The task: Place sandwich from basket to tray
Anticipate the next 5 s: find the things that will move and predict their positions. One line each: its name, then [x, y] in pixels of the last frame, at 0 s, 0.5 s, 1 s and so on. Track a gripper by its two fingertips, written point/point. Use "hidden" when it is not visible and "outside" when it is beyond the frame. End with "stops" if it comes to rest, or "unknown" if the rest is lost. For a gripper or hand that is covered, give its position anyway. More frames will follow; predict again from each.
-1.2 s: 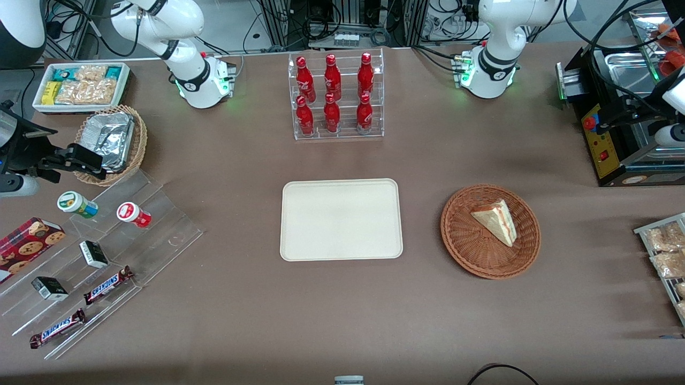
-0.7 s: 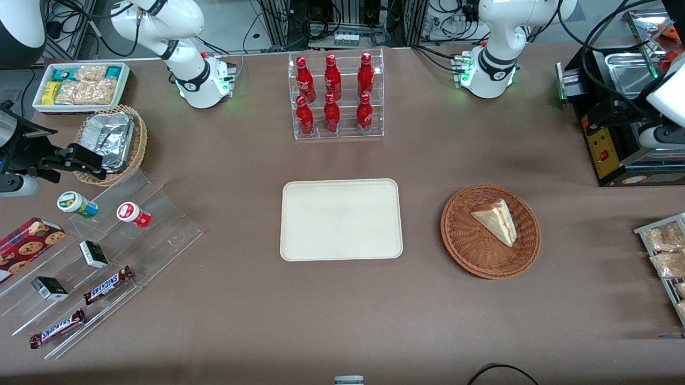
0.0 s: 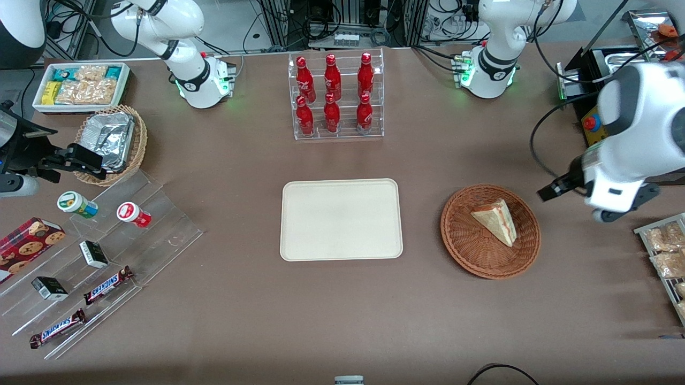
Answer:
triangular wrapped sandwich: [496, 221] [496, 221] [496, 221] [496, 221] [505, 212] [481, 206] [413, 213] [368, 221] [358, 224] stops
gripper: [541, 195]/[570, 176] [500, 225]/[516, 199] [492, 221]/[507, 197] [492, 218]/[503, 201] [507, 208]/[511, 203] [488, 188]/[492, 185] [407, 190]/[412, 189] [361, 208]/[366, 207] [355, 211]/[358, 210] [349, 215]/[365, 211] [358, 205]/[390, 196]

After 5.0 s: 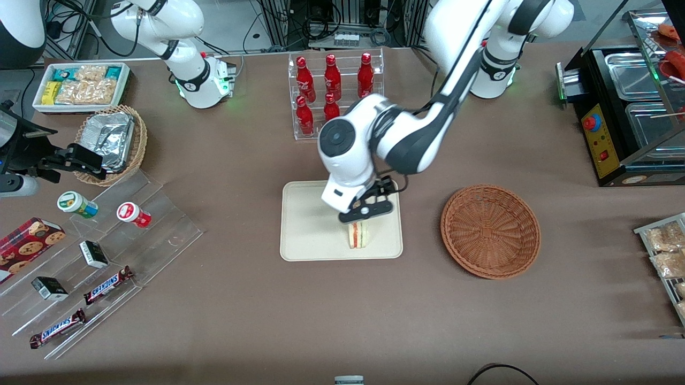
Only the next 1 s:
gripper: [355, 206]/[386, 198] [432, 195]/[469, 178] [535, 159]/[580, 146]

